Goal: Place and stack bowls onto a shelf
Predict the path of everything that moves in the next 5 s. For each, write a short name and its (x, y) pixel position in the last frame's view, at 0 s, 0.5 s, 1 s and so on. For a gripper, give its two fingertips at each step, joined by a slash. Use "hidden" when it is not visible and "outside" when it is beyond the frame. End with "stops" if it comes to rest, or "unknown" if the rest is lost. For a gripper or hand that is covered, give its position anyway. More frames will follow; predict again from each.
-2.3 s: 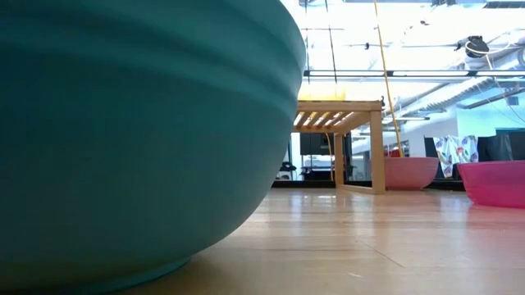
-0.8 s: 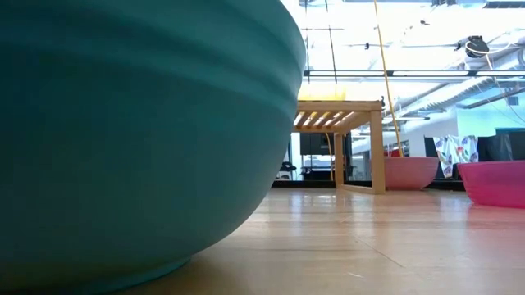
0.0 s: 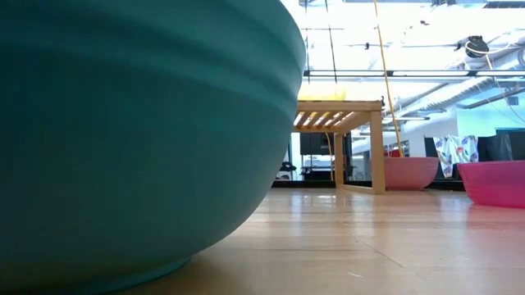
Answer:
black robot gripper: outside outside outside outside outside outside outside outside (466, 31)/(438, 29) (478, 91)/(442, 81) (500, 147)/(455, 123)

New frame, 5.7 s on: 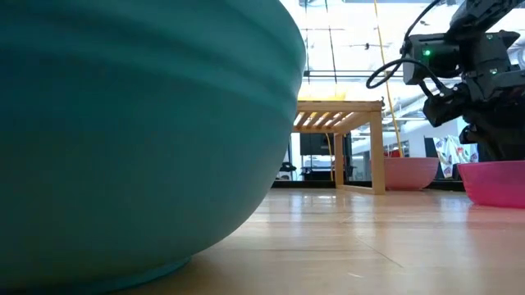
translucent hot pink bowl: (509, 184) (477, 161) (446, 139) (403, 58) (355, 54) (334, 66) (325, 75) (324, 84) (322, 89) stops
black robot gripper: (510, 175)/(463, 142) (476, 154)/(450, 136) (441, 133)/(438, 129) (399, 55)/(396, 52) (355, 51)/(354, 49) (335, 63)/(334, 61) (326, 74)/(325, 72) (326, 86)/(325, 83) (325, 92)/(323, 88) (323, 68)/(326, 62) (352, 20)/(355, 17)

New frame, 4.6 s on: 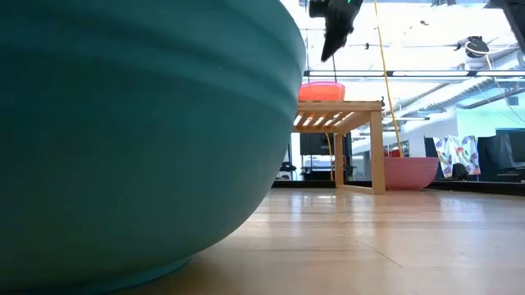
black robot gripper: (322, 61)/(326, 56) (359, 10)/(362, 7) (373, 30)/(373, 25) (387, 64)/(385, 59) (402, 98)/(397, 94) (414, 129)/(406, 126) (415, 145)/(408, 142) (419, 155)/(415, 153) (420, 158)/(418, 156) (410, 154)/(411, 156) (405, 158)/(407, 159)

